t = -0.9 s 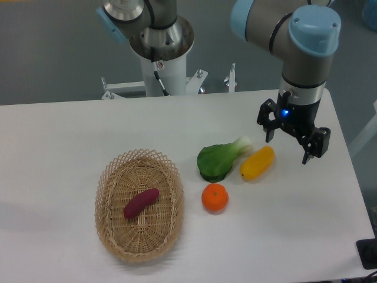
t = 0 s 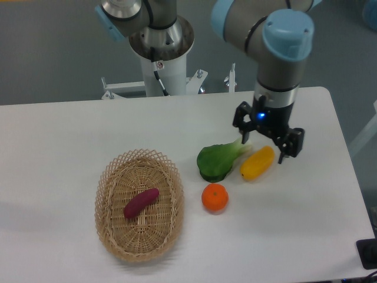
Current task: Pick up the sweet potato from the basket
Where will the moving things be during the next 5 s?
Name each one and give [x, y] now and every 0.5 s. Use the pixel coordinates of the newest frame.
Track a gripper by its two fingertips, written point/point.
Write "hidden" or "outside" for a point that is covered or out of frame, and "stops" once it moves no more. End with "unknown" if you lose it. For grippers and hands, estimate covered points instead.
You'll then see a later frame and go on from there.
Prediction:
purple sweet potato: [141, 203] [141, 203] [141, 203] [141, 203] [141, 203] [141, 203] [142, 203] [143, 204] [144, 205] [158, 207] [208, 197]
gripper: [281, 160]/[247, 142] [234, 172]/[200, 157] [180, 194]/[149, 179] [150, 213]/[125, 195] [148, 214]/[124, 196] [148, 214]/[126, 197] [147, 214]/[130, 201] [144, 213]/[132, 204] [142, 212]/[133, 205] [149, 216]/[141, 209] [208, 202]/[199, 196]

